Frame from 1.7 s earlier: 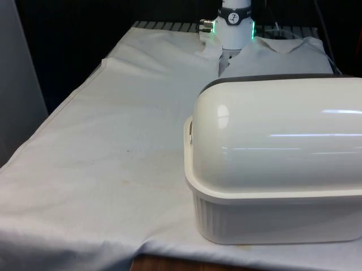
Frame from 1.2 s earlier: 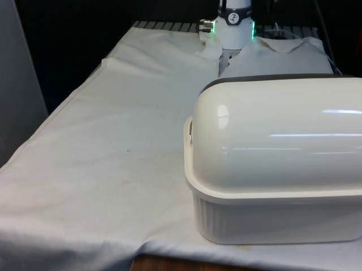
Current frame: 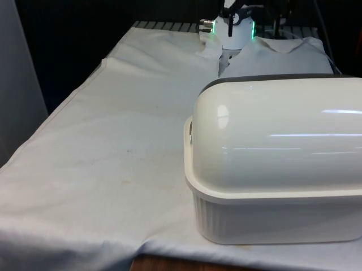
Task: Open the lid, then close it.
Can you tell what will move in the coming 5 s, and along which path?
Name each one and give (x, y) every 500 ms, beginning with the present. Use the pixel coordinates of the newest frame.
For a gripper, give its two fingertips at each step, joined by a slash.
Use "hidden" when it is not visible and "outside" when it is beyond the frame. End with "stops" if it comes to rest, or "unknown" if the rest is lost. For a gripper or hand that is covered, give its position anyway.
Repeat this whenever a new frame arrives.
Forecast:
black two-finger gripper: (230, 37)/(276, 37) (234, 53)/(279, 53) (235, 68)/(279, 68) (235, 80)/(279, 80) (236, 90)/(279, 89) (237, 96)/(280, 94) (239, 100)/(281, 98) (248, 103)/(277, 102) (260, 103)/(268, 103) (267, 101)/(270, 101) (271, 99)/(275, 99)

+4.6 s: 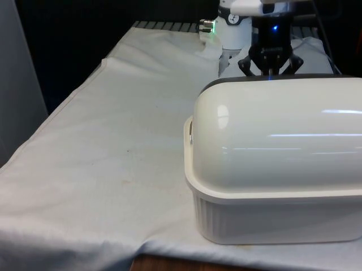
black two-finger gripper: (268, 101)/(271, 101) (272, 99)/(276, 99) (273, 100)/(277, 100) (275, 98)/(279, 98) (278, 96)/(282, 96) (280, 92)/(284, 92) (282, 92)/(286, 92) (281, 97)/(285, 97) (275, 99)/(279, 99) (271, 101)/(275, 101) (272, 100)/(276, 100)

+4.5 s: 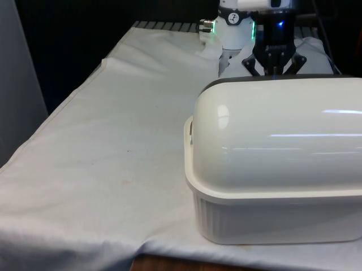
grey lid with copper handle: (279, 97) (280, 97) (280, 97) (281, 96) (282, 97) (283, 98) (286, 100) (287, 104) stops
black two-finger gripper: (271, 101)/(275, 101) (272, 100)/(276, 100) (272, 98)/(276, 98) (273, 95)/(277, 95) (277, 92)/(281, 92) (280, 88)/(284, 88) (284, 85)/(288, 85) (289, 82)/(294, 82) (295, 75)/(300, 75) (303, 60)/(308, 60) (314, 35)/(318, 35)

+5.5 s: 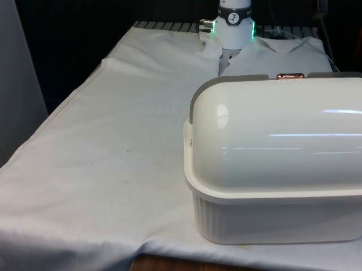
black two-finger gripper: (319, 16)/(324, 16) (309, 19)/(329, 18) (299, 21)/(334, 20) (289, 24)/(339, 23) (291, 35)/(342, 33) (296, 43)/(343, 42) (300, 53)/(334, 53) (303, 64)/(324, 63) (306, 74)/(313, 74) (300, 77)/(305, 77) (292, 78)/(296, 78)

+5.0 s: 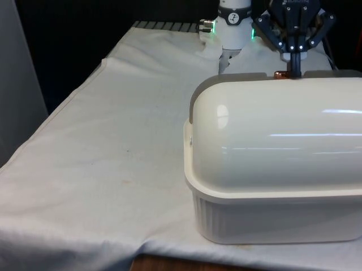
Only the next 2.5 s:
grey lid with copper handle: (286, 102) (285, 99) (283, 98) (282, 97) stops
black two-finger gripper: (292, 78)/(296, 78) (289, 76)/(294, 76) (285, 81)/(290, 81) (282, 84)/(287, 84) (283, 90)/(287, 90) (285, 93)/(289, 93)

